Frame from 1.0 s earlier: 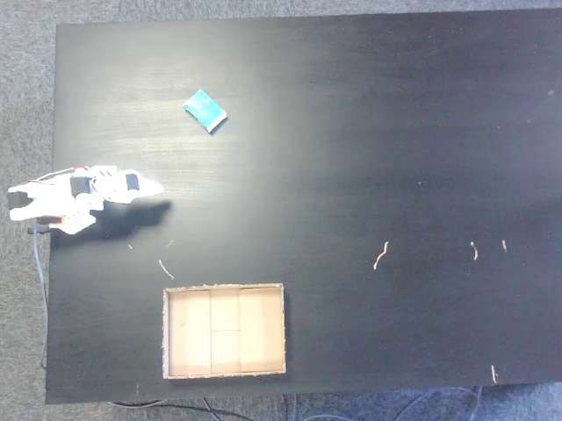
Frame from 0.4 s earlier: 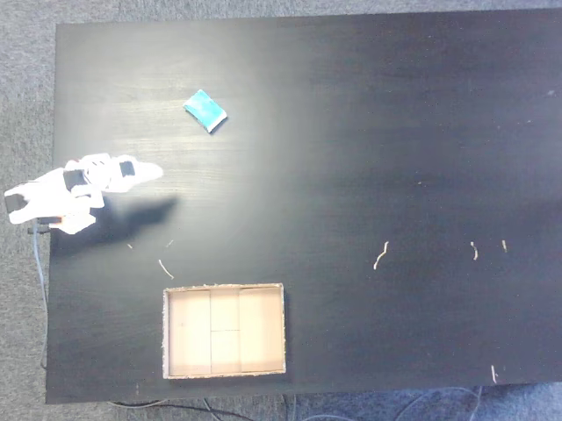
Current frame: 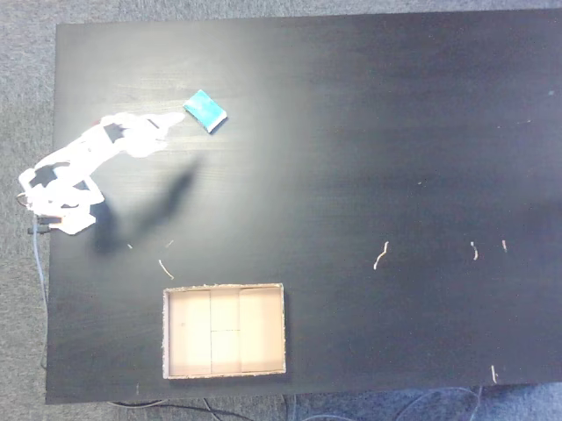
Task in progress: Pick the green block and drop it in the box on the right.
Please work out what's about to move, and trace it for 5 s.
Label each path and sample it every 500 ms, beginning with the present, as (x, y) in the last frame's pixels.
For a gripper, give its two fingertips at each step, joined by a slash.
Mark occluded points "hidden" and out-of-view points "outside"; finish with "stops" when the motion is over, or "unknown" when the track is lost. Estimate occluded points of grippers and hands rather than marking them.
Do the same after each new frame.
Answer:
green-blue block: (205, 111) (205, 111) (205, 168) (204, 240) (204, 312) (234, 329) stops
gripper: (167, 140)/(180, 122) (192, 136)/(214, 111) (195, 127)/(211, 107) (210, 159)/(222, 148) (200, 314)/(209, 312) (222, 335)/(240, 334) (195, 277)/(218, 277) (174, 198)/(174, 198) (164, 184)/(164, 184) stops

